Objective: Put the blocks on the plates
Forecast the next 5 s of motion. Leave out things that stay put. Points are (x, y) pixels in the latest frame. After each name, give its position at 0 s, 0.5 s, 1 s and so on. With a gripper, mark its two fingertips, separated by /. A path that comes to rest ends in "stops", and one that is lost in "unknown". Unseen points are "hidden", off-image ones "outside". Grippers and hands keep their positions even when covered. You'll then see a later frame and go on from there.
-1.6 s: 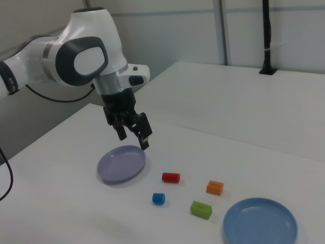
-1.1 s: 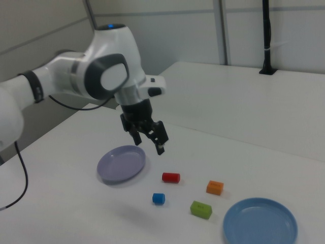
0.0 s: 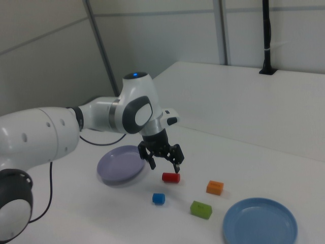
orange block: (215, 188) (215, 188) (215, 188) (215, 188) (216, 187) (226, 193) (249, 207) (257, 216) (256, 221) (255, 227) (255, 229)
gripper: (177, 172)/(155, 169) (191, 174)/(169, 170) (215, 184)/(193, 178) (229, 194)/(208, 187) (225, 195)/(211, 190) (229, 187)/(216, 183) (257, 198)/(243, 190) (267, 235)/(251, 225) (260, 229)/(234, 215) (210, 208)/(185, 200) (210, 214)/(187, 206)

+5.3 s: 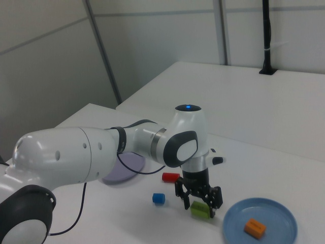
green block: (201, 210) (214, 217) (227, 224) (238, 231) (243, 234) stops
gripper: (212, 216)/(189, 209) (211, 214)/(194, 208) (237, 218)/(217, 210) (247, 240)/(227, 231) (251, 238)/(222, 225) (213, 200)/(187, 192) (186, 173)/(163, 171) (182, 177)/(160, 176) (180, 178)/(164, 176) (171, 162)/(155, 161) (178, 172)/(156, 169)

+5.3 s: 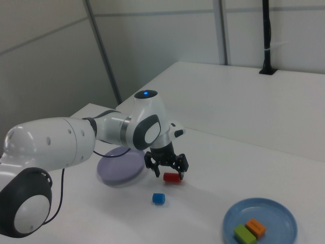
red cylinder: (172, 178) (150, 173) (127, 167) (117, 166) (122, 169) (122, 169) (122, 169) (122, 169) (122, 169) (121, 170) (121, 172)
blue cylinder: (158, 199) (158, 199) (158, 199) (158, 199) (158, 199) (158, 199) (158, 199) (158, 199) (151, 186) (134, 172) (116, 162)
gripper: (181, 178)/(159, 176) (180, 180)/(165, 178) (135, 159)/(121, 158) (126, 168)/(112, 168) (131, 159)/(111, 159) (158, 169)/(137, 166) (165, 193)/(143, 191) (168, 205)/(151, 203) (161, 196)/(152, 196) (132, 167)/(123, 166) (122, 167)/(114, 166)

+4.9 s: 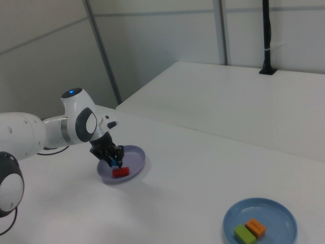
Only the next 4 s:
blue cylinder: (115, 162) (120, 162) (125, 162) stops
gripper: (120, 165)/(112, 165) (129, 156)/(114, 155) (138, 148)/(119, 146) (142, 154)/(123, 147) (150, 159)/(130, 147) (154, 157)/(133, 147) (159, 152)/(137, 144) (150, 142)/(131, 134) (152, 138)/(134, 130)

